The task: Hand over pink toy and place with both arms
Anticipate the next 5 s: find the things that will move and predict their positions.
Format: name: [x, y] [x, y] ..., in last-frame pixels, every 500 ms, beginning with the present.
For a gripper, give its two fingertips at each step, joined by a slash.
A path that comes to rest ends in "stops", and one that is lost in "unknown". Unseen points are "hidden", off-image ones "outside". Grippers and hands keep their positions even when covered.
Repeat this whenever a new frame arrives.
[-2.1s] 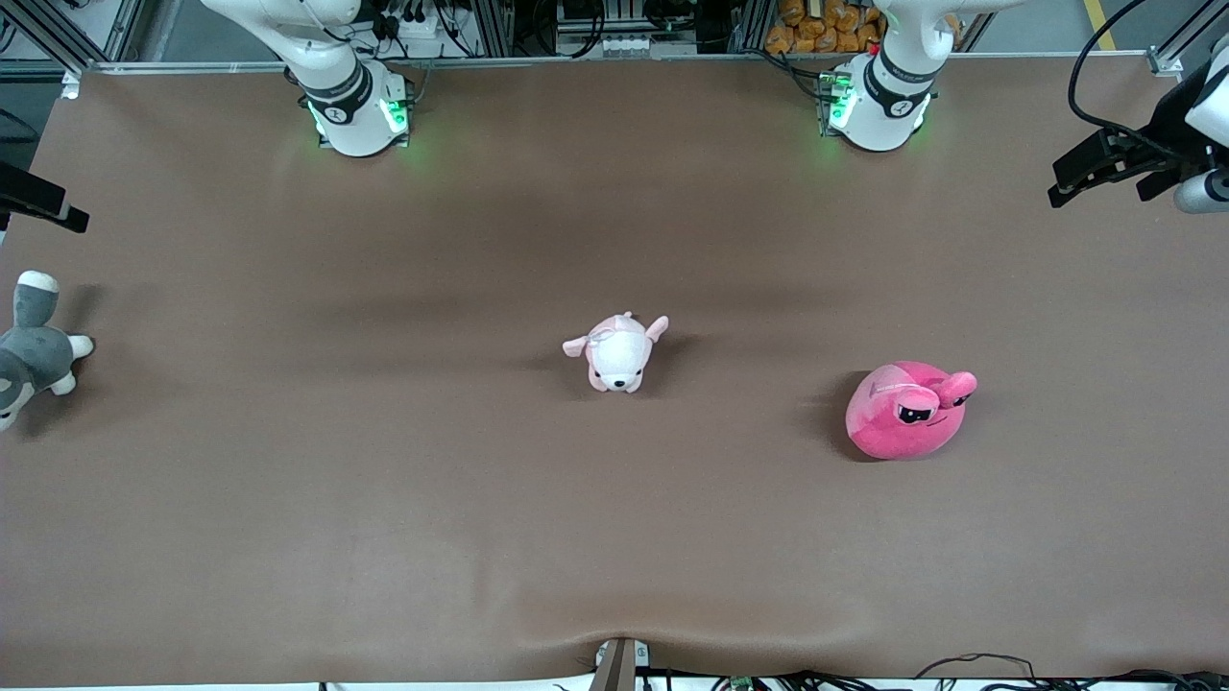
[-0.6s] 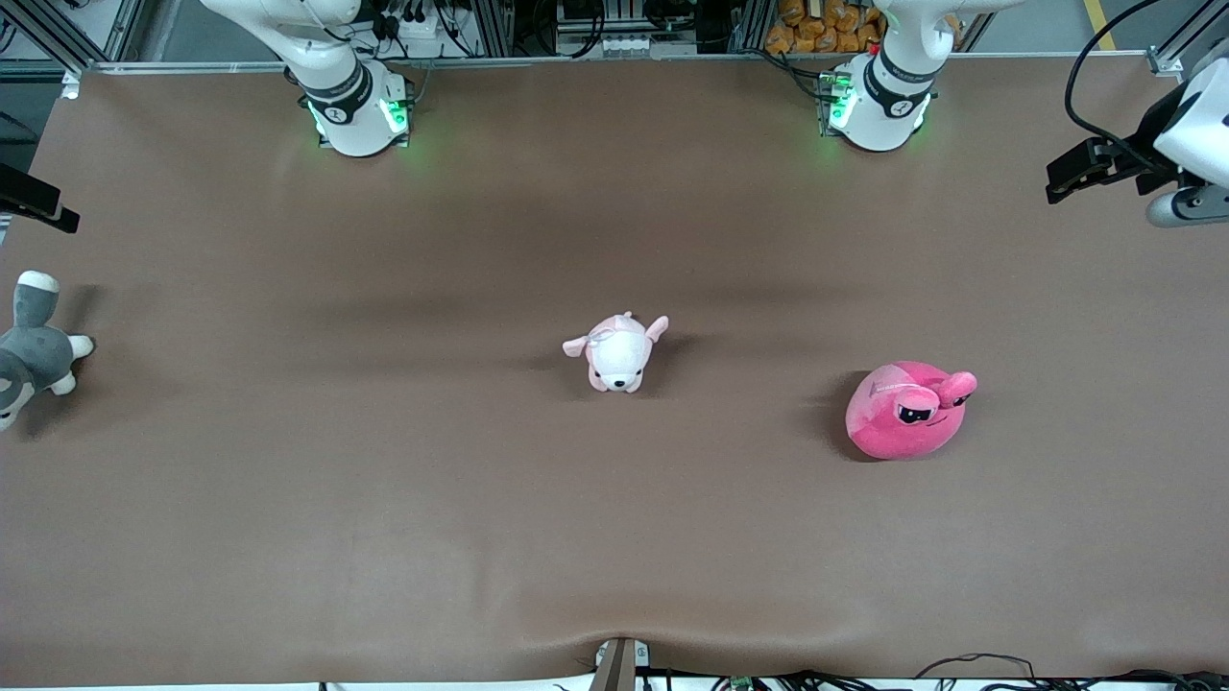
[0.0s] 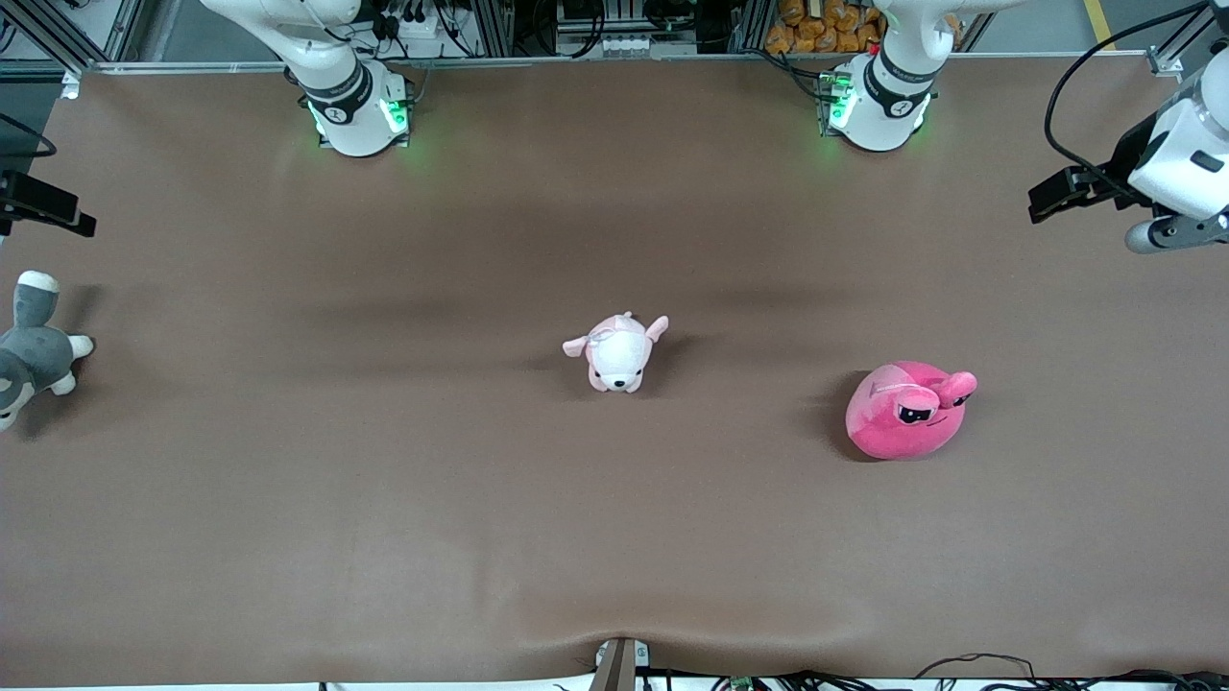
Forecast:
robot's left gripper: [1037, 221]/[1116, 207] [1033, 240]/[1106, 220] [1019, 271]/[1077, 233] [1001, 322]/[1027, 265] [977, 374]/[982, 310] [990, 387]/[979, 322] [999, 402]/[976, 340] [983, 409]/[958, 350] [965, 411]/[942, 354] stops
robot's right gripper: [14, 228]/[92, 229] [27, 233]/[108, 234] [35, 232]/[115, 233] [47, 227]/[124, 232] [58, 231]/[135, 239] [88, 225]/[155, 242] [102, 220]/[165, 243] [103, 219]/[166, 242] [103, 219]/[166, 242] [108, 219]/[170, 242] [143, 216]/[197, 243]

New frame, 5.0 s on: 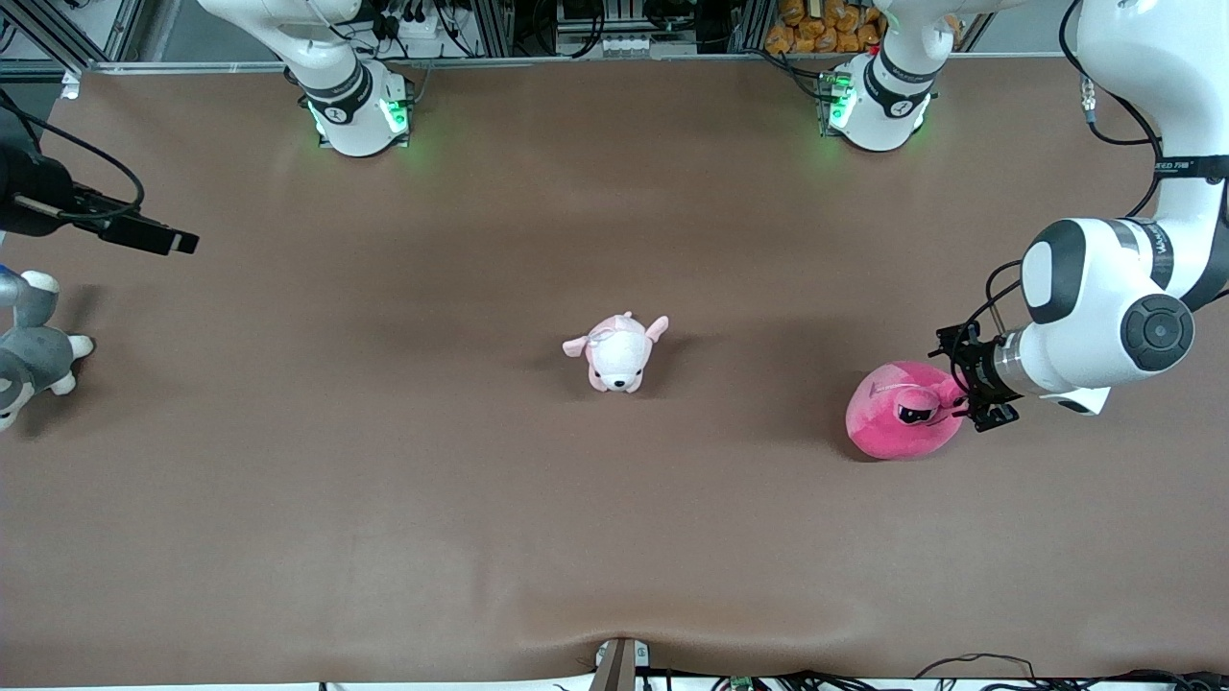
bright pink plush toy: [908, 409] [908, 409] [905, 407] [908, 411] [912, 416] [900, 415] [866, 407] [833, 399] [748, 360] [639, 323] [599, 319]
robot's left gripper: [958, 408]/[936, 353] [954, 407]/[935, 359] [947, 393]/[941, 379] [944, 392]/[941, 384] [946, 396]/[943, 388] [956, 405]/[952, 397] [945, 403]/[942, 394] [890, 384]/[888, 374] [781, 340]/[781, 331] [651, 295]/[653, 287] [605, 302]/[606, 293]
robot's right gripper: [140, 216]/[195, 243] [178, 215]/[229, 243] [238, 205]/[283, 242] [296, 201]/[339, 245] [364, 219]/[397, 274] [369, 221]/[401, 276] [369, 221]/[401, 277] [360, 225]/[390, 282] [371, 218]/[401, 276] [454, 219]/[473, 284] [524, 236]/[543, 299]

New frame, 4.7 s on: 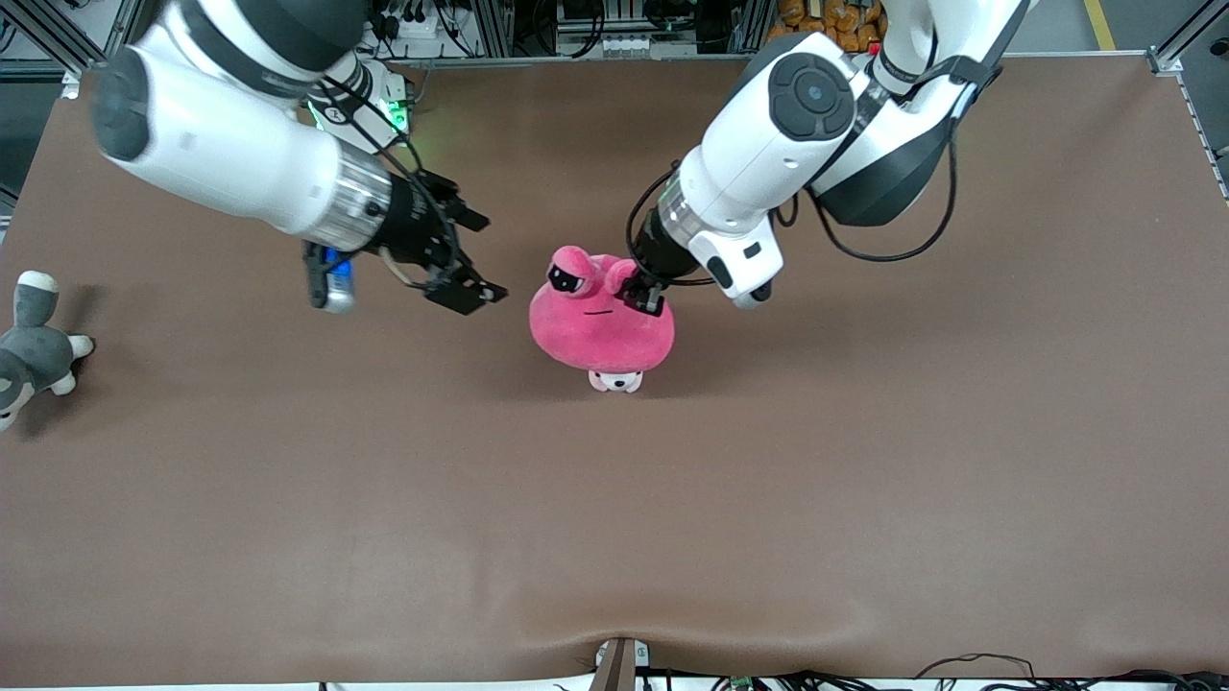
bright pink plush toy: [601, 313] [598, 322] [592, 328] [562, 335] [454, 355] [305, 375] [279, 395] [269, 397] stops
robot's left gripper: [626, 294]/[627, 286] [600, 306]/[601, 297] [591, 308]/[591, 299] [591, 317]/[590, 294] [611, 347]/[605, 280] [686, 356]/[681, 285] [799, 338]/[826, 278] [900, 352]/[948, 303] [1011, 345]/[1080, 314] [1050, 292]/[1131, 266] [1050, 287]/[1132, 262]
robot's right gripper: [484, 227]/[501, 292] [537, 249]/[554, 311] [543, 286]/[550, 316] [535, 303]/[538, 316] [421, 330]/[423, 343] [243, 364]/[246, 375] [233, 390]/[236, 399] [217, 390]/[224, 402] [167, 385]/[195, 419] [111, 365]/[156, 394] [59, 270]/[133, 285]

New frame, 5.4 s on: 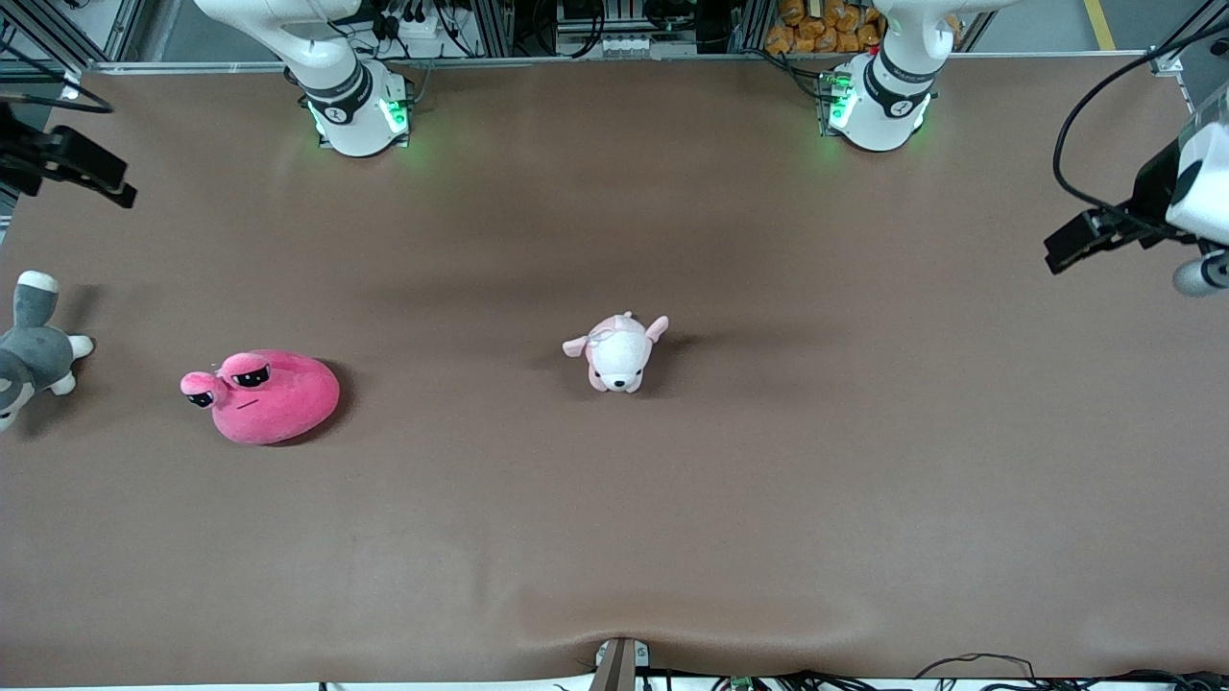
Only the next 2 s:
robot's left gripper: [1058, 271]/[1142, 246] [1085, 222]/[1163, 202] [1062, 204]/[1142, 187] [1036, 190]/[1121, 182] [1064, 179]/[1151, 170]

